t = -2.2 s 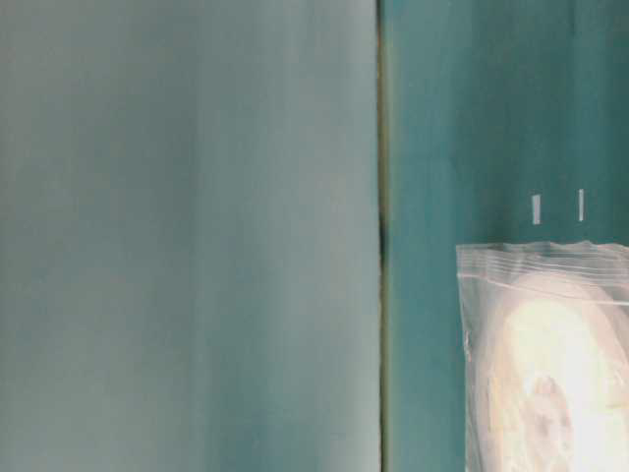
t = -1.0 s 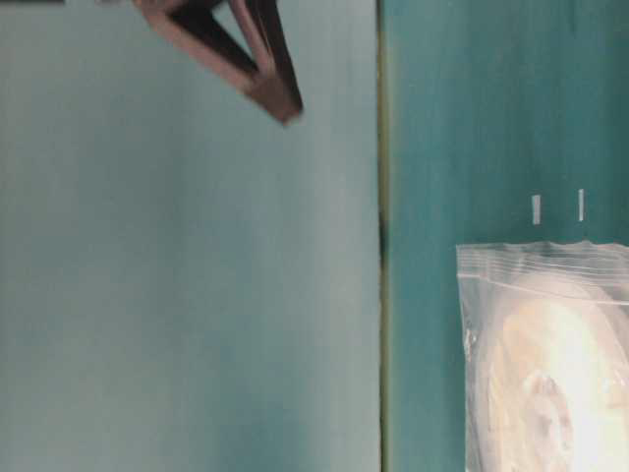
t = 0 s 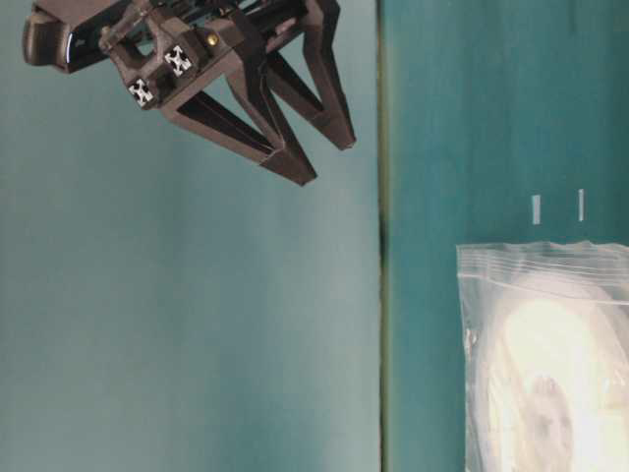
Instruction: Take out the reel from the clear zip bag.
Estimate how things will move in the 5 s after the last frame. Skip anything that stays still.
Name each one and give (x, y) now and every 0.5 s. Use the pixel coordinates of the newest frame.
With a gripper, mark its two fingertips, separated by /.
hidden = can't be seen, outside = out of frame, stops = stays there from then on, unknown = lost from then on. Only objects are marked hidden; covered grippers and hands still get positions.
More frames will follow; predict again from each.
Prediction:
white plastic reel: (553, 401) (553, 396) (553, 390) (553, 385) stops
black robot gripper: (309, 181)/(348, 145) (330, 172)/(366, 137) (350, 163)/(384, 129) (391, 169)/(418, 133) (500, 242)/(512, 193) (518, 283)/(535, 228) (519, 303)/(541, 245) (521, 313)/(544, 257) (514, 319)/(540, 258) (518, 312)/(534, 268) (526, 301)/(528, 281)

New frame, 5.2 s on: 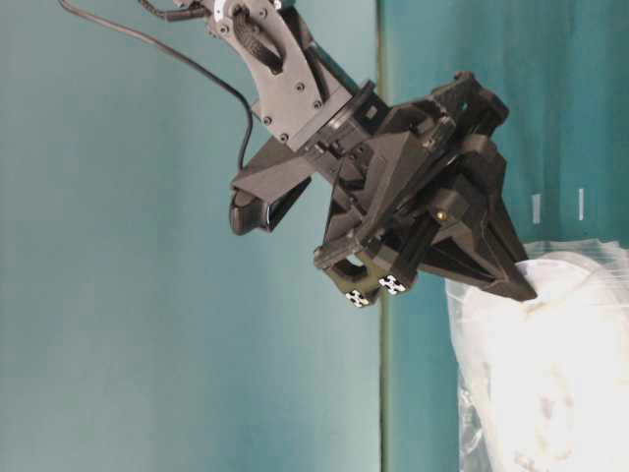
white plastic reel: (553, 383) (554, 333) (553, 258) (554, 206) (556, 152) (558, 116) (558, 90) (558, 77) (557, 72) stops
black robot gripper: (530, 297)/(526, 286) (528, 230)/(526, 218) (527, 151)/(524, 140) (530, 101)/(527, 91) (535, 46)/(532, 36) (532, 8)/(529, 5) outside outside outside outside outside

